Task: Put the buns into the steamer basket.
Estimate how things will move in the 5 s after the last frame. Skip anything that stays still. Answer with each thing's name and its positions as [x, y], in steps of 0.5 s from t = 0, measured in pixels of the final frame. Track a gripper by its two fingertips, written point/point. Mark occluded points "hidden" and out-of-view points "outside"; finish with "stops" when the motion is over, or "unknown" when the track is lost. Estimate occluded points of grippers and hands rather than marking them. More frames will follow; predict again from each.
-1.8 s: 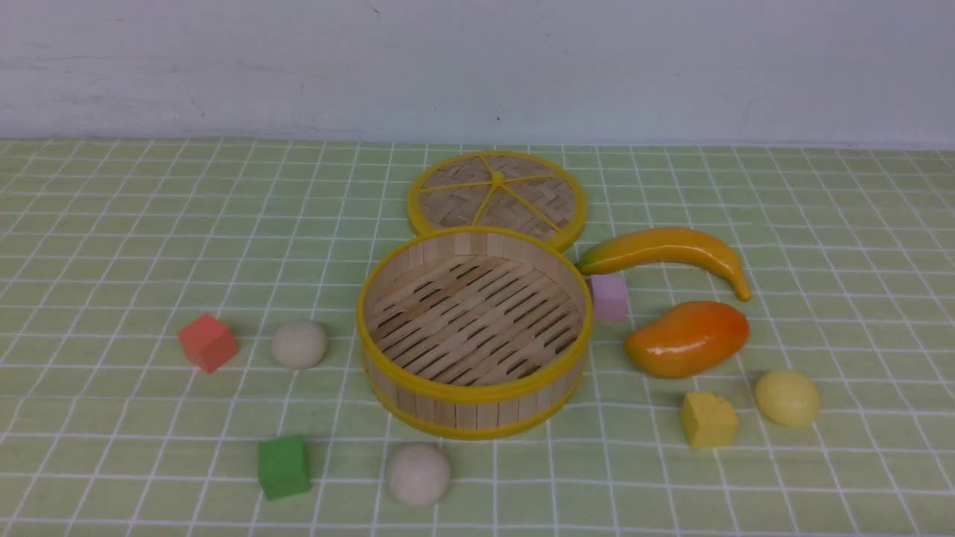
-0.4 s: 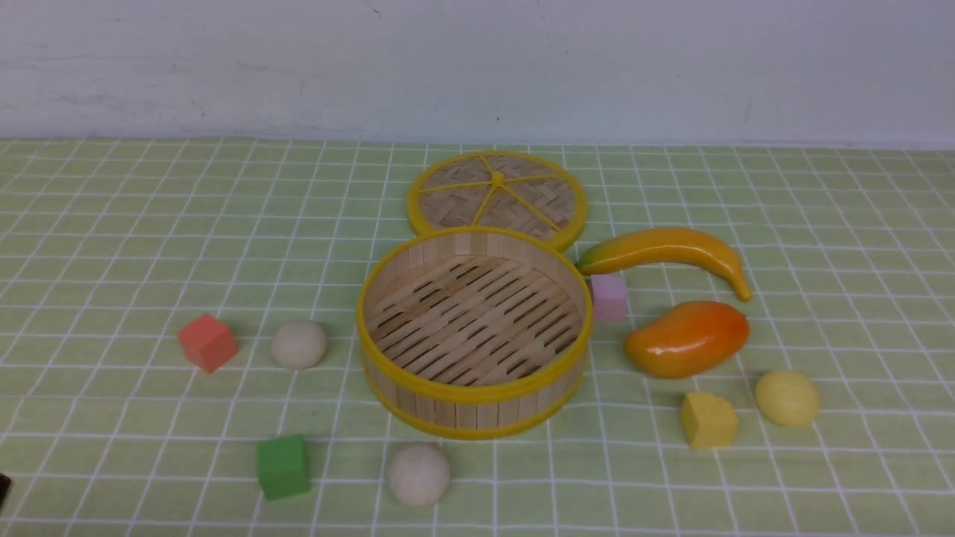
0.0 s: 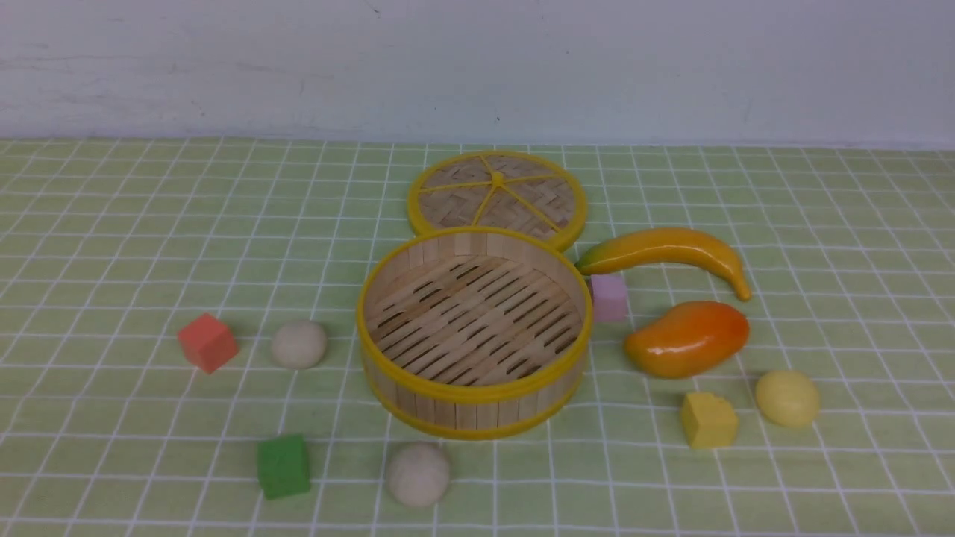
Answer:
white bun: [298, 343] [298, 343] [298, 343] [298, 343] [298, 343] [298, 344] [294, 325] [331, 277] [397, 282] [409, 298] [416, 301]
robot's left gripper: outside [70, 225]/[104, 208] [257, 315]/[283, 300] [278, 304]/[309, 303] [291, 316]/[323, 313] [300, 326]/[325, 325] [313, 333]/[314, 333] [323, 217]/[323, 217] [404, 252]/[405, 252] [414, 272]/[416, 271] [410, 278]/[425, 273]

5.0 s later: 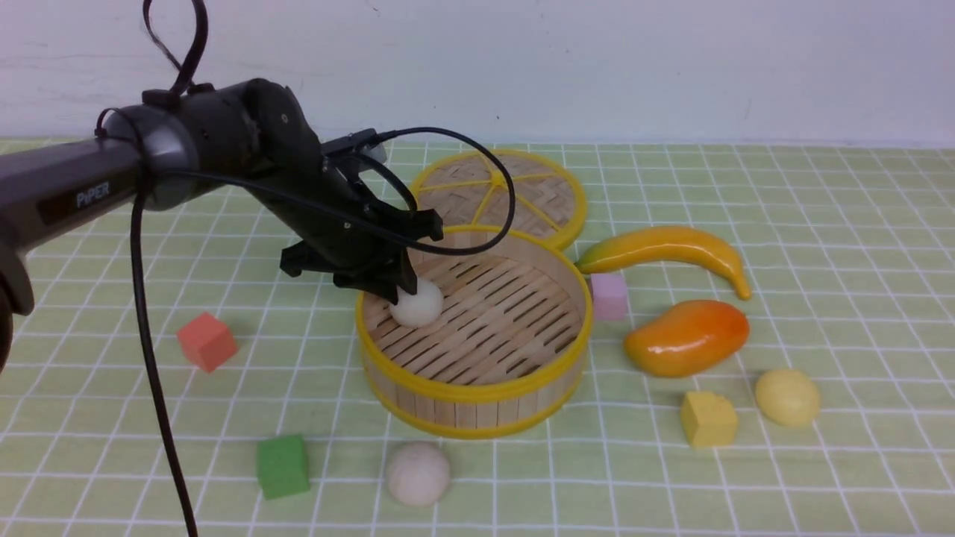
white bun: [418, 473] [418, 473] [418, 473] [419, 473] [421, 474] [435, 414] [482, 321] [497, 344] [492, 364] stops
robot's left gripper: [410, 278]/[425, 273] [310, 231]/[346, 223] [364, 412]/[410, 413] [419, 443]/[461, 452] [442, 450]/[462, 455] [439, 431]/[439, 431] [518, 244]/[518, 244] [516, 333]/[517, 333] [489, 351]/[518, 356] [456, 329]/[514, 340] [453, 266]/[499, 269]

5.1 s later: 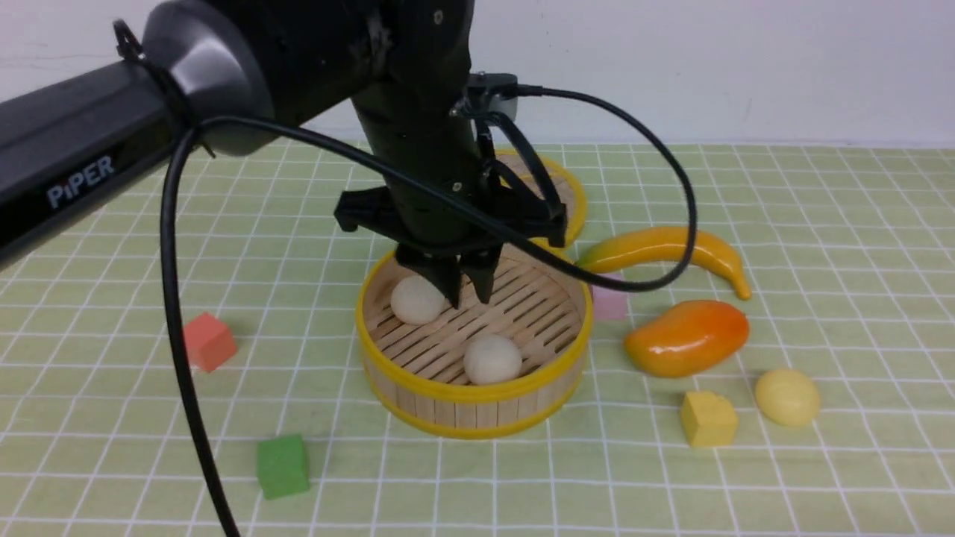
robot's left gripper: [479, 275]/[509, 275] [481, 248]/[481, 248] [264, 304]/[264, 304] outside outside outside outside outside outside stops

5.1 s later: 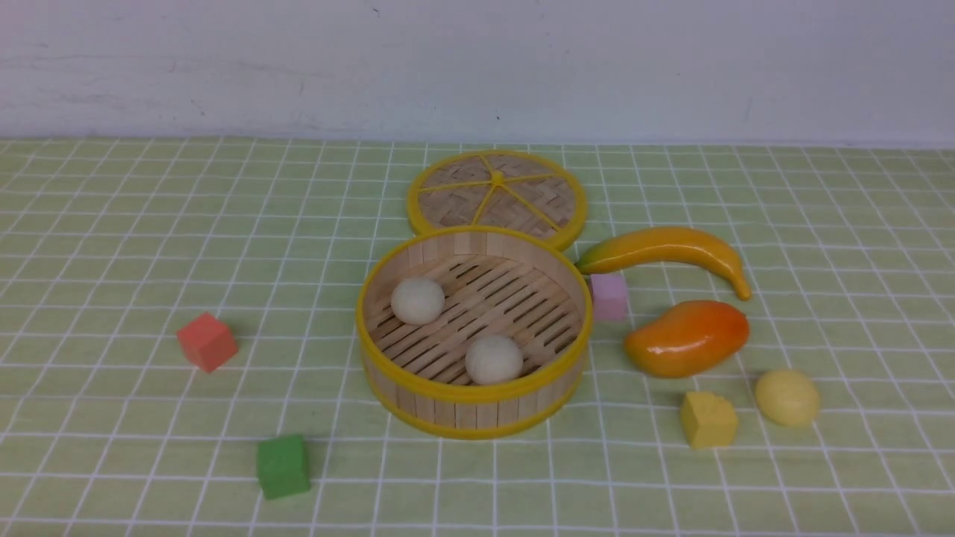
robot's right gripper: outside outside outside outside outside [853, 364]/[889, 364] [800, 361]/[831, 356] [787, 385]/[817, 381] [794, 383]/[801, 381] [798, 369]/[798, 369] [801, 368]/[813, 368]

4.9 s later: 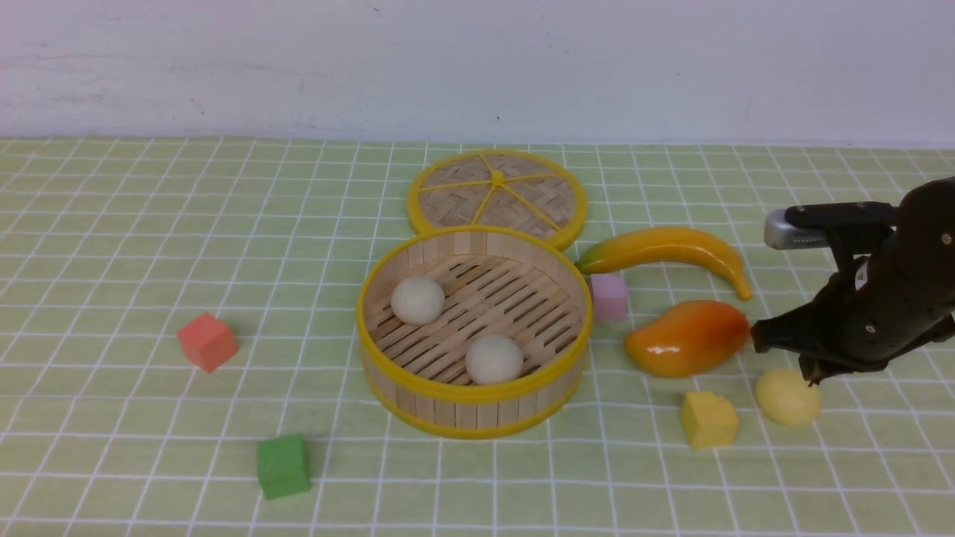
yellow bun: [788, 397] [787, 398] [784, 387] [779, 354] [713, 331] [625, 312] [537, 293] [513, 288] stops
robot's right gripper: [806, 368]/[809, 368] [787, 361]/[830, 360] [788, 386]/[807, 385] [789, 369]/[790, 369] [682, 213]/[683, 213] [515, 268]/[518, 268] [518, 269]/[559, 265] [729, 238]/[782, 238] outside outside outside

